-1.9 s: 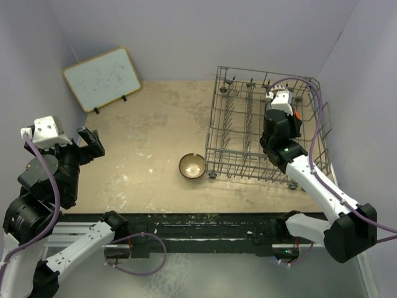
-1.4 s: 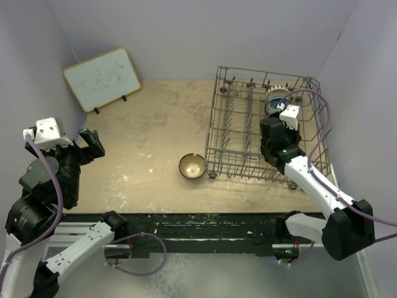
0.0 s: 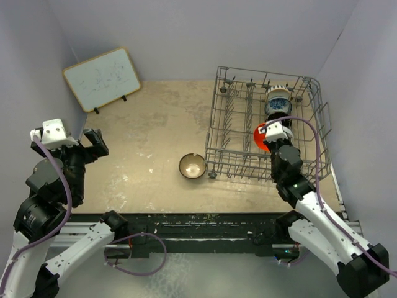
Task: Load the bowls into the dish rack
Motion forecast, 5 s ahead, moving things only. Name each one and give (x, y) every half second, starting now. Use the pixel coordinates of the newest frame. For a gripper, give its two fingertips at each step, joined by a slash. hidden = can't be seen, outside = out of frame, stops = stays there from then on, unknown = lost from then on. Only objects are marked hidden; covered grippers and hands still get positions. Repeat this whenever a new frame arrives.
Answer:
orange bowl: (267, 137) (256, 131) (240, 124) (216, 116) (203, 114) (209, 116) (225, 119) (242, 123) (251, 132) (252, 139) (240, 147)
robot's left gripper: (67, 136)/(98, 129) (65, 137)/(96, 129) (65, 138)/(96, 130) (63, 140)/(94, 132) (57, 143)/(89, 134) (56, 145)/(88, 135) (60, 145)/(91, 136) (61, 144)/(92, 135) (62, 146)/(93, 137) (64, 146)/(95, 137) (69, 147)/(99, 139)
robot's right gripper: (283, 131)/(283, 131) (270, 123)/(270, 123) (246, 114)/(246, 114) (227, 105)/(227, 104) (214, 102)/(214, 102) (222, 100)/(222, 100) (241, 111)/(241, 111) (262, 121)/(262, 121) (267, 135)/(267, 135) (269, 139)/(270, 139) (254, 152)/(254, 152)

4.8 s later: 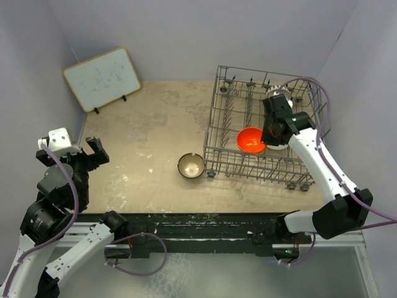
orange bowl: (251, 140) (227, 154) (215, 144) (201, 132) (190, 121) (220, 97) hidden (261, 117) (256, 117) (252, 119) (251, 117)
brown glazed bowl: (191, 166) (191, 166) (186, 164) (181, 162) (177, 161) stops
grey wire dish rack: (266, 125) (266, 125) (258, 123) (248, 121) (241, 119) stops
plain white bowl: (279, 137) (279, 137) (270, 136) (260, 134) (252, 132) (254, 133) (254, 133) hidden (254, 133) stops
black bowl: hidden (278, 122) (272, 121) (265, 120) (259, 119) hidden hidden hidden (260, 120) stops
blue floral bowl: hidden (278, 107) (274, 106) (270, 106) (267, 106) hidden hidden (267, 106) stops
robot's left gripper: (67, 146)/(98, 138) (70, 146)/(100, 138) (69, 147)/(99, 140) (67, 149)/(98, 141) (66, 149)/(96, 140) (68, 146)/(99, 139) (71, 145)/(101, 137) (77, 144)/(106, 137) stops
robot's right gripper: (267, 142)/(267, 142) (242, 152)/(242, 152) (230, 150)/(230, 150) (213, 132)/(213, 132) (202, 119)/(202, 119) (237, 95)/(237, 95) (280, 106)/(280, 106) (272, 113)/(272, 113) (264, 113)/(264, 113) (265, 110)/(265, 110) (263, 113)/(263, 113)

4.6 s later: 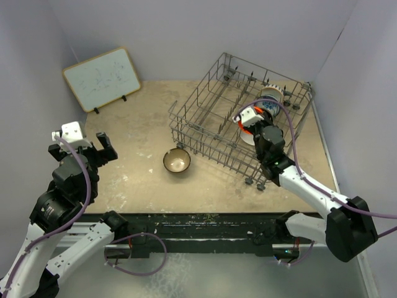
orange bowl: (251, 120) (251, 116) (252, 117) (256, 121) (259, 116) (257, 95) (263, 104) (269, 114) (268, 123) (265, 127) (251, 127)
robot's left gripper: (77, 144)/(107, 137) (79, 143)/(108, 136) (80, 143)/(110, 137) (77, 145)/(106, 138) (72, 149)/(101, 140) (71, 150)/(100, 141) (70, 148)/(99, 138) (70, 147)/(99, 136) (69, 148)/(98, 137) (74, 148)/(103, 138) (76, 146)/(104, 137)
robot's right gripper: (263, 111)/(263, 111) (263, 111)/(263, 111) (265, 113)/(265, 113) (267, 110)/(267, 110) (271, 107)/(271, 107) (273, 85)/(273, 85) (279, 96)/(279, 96) (283, 105)/(283, 105) (281, 117)/(281, 117) (278, 120)/(278, 120) (269, 121)/(269, 121)

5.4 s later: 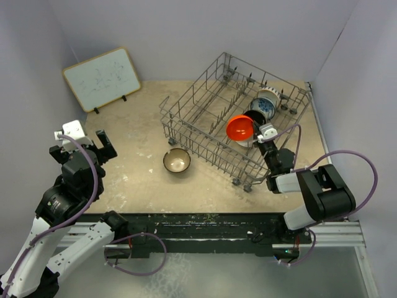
orange bowl: (240, 128) (242, 122) (255, 106) (273, 86) (268, 91) (264, 98) (263, 100) (262, 102) (261, 103) (261, 104) (260, 106)
robot's left gripper: (75, 147)/(103, 137) (75, 148)/(103, 138) (73, 151)/(101, 140) (73, 153)/(100, 141) (73, 154)/(100, 141) stops
robot's right gripper: (253, 120)/(253, 120) (254, 117)/(254, 117) (266, 103)/(266, 103) (291, 81)/(291, 81) (280, 86)/(280, 86) (273, 95)/(273, 95) (274, 94)/(274, 94) (272, 97)/(272, 97) (269, 96)/(269, 96) (266, 97)/(266, 96) (263, 101)/(263, 100)

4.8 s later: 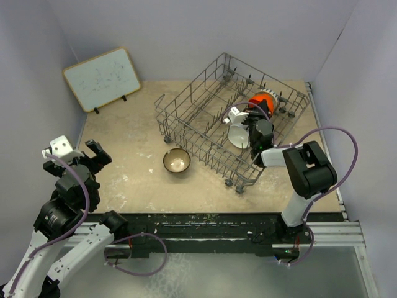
orange bowl: (261, 104) (259, 108) hidden hidden (252, 113) hidden hidden hidden hidden hidden hidden
robot's left gripper: (70, 156)/(97, 143) (71, 156)/(98, 143) (72, 155)/(98, 142) (72, 154)/(98, 141) (73, 152)/(99, 139) (76, 147)/(103, 135) (78, 147)/(105, 135) (80, 145)/(107, 133) (82, 144)/(108, 133) (84, 145)/(110, 133) (86, 145)/(113, 134)
robot's right gripper: (263, 100)/(263, 100) (261, 107)/(263, 103) (258, 108)/(268, 96) (257, 98)/(275, 86) (257, 83)/(281, 73) (244, 101)/(264, 92) (240, 103)/(260, 96) (246, 95)/(266, 90) (248, 98)/(268, 92) (250, 101)/(270, 96) (252, 104)/(273, 100)

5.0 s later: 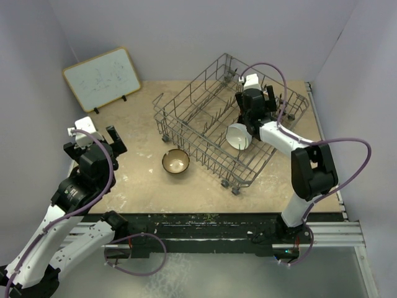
brown glazed bowl: (176, 161) (176, 161) (176, 161) (176, 161) (176, 161) (176, 161) hidden hidden hidden (174, 170) (174, 172)
robot's left gripper: (87, 145)/(113, 134) (89, 144)/(115, 134) (86, 145)/(113, 134) (82, 145)/(109, 133) (64, 149)/(91, 135) (56, 155)/(84, 141) (56, 156)/(85, 144) (60, 157)/(89, 145) (63, 156)/(92, 145) stops
robot's right gripper: (252, 104)/(273, 100) (261, 109)/(283, 106) (260, 107)/(282, 104) (238, 92)/(262, 86) (172, 139)/(189, 121) (159, 161)/(174, 153) (171, 168)/(182, 167) (177, 168)/(189, 168) (181, 168)/(195, 168) (186, 170)/(193, 169) (185, 167)/(185, 167)

